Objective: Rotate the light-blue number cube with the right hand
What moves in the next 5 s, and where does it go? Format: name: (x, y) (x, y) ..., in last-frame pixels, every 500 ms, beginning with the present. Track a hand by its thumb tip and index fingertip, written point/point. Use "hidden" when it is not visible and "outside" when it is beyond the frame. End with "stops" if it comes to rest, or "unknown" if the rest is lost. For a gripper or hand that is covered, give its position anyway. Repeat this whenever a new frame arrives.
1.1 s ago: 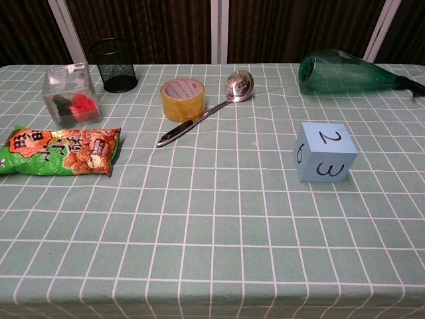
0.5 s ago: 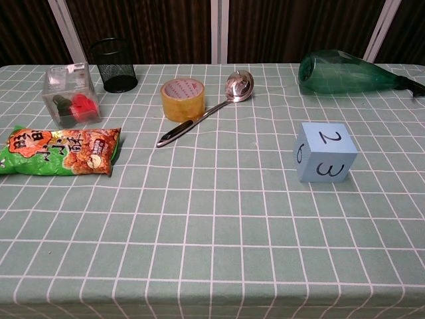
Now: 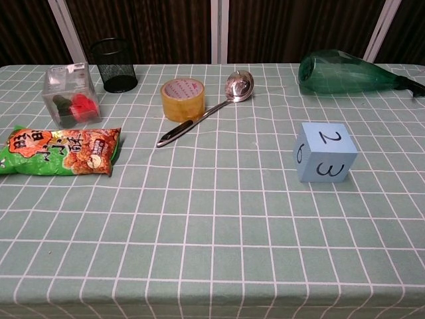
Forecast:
light-blue number cube: (324, 152) (324, 152) (324, 152) (324, 152) (319, 150) (306, 146) (294, 145) (289, 146) (285, 151) (289, 158) (310, 168)
right robot hand: outside (424, 174)/(414, 134) (424, 173)/(380, 132) (424, 180)/(354, 143) (408, 165)/(340, 130) (383, 151)/(316, 120) (358, 143)/(293, 117) (339, 139)/(274, 119) (325, 142)/(260, 126) (325, 148)/(262, 142) (337, 152)/(287, 164)

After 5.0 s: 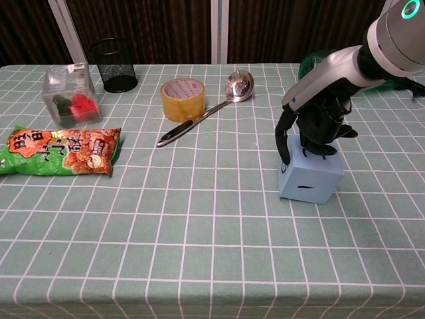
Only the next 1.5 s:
right robot hand: (337, 152)/(287, 163) (344, 152)/(290, 161) (376, 103)/(302, 89) outside

